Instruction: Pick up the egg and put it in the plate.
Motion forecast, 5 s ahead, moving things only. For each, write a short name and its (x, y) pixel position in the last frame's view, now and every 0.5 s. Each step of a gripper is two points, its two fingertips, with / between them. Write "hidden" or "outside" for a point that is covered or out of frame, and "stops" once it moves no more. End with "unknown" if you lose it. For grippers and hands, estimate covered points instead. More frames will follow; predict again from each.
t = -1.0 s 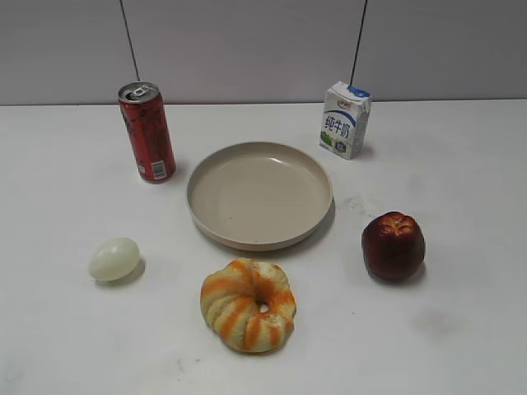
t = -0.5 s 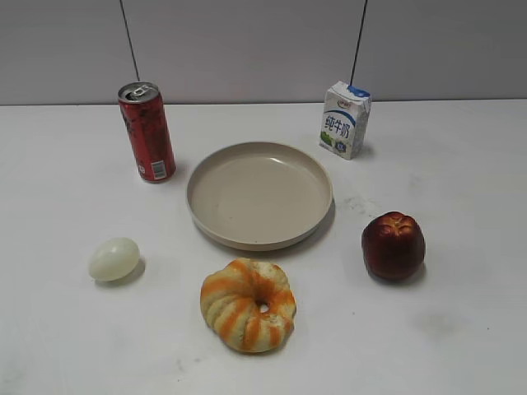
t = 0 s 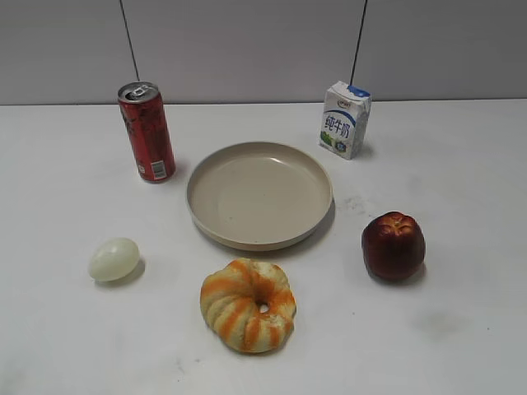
pale white egg: (114, 259) (114, 259) (114, 259) (113, 259) (117, 249) (125, 234) (167, 224) (208, 215) (249, 205) stops
robot's left gripper: outside outside (28, 240)/(72, 261) (83, 241)/(122, 263) (108, 262)/(135, 279) (126, 237)/(150, 248) (226, 154)/(251, 166) (243, 204)/(271, 219) (241, 150)/(277, 167) (93, 84)/(140, 107) outside

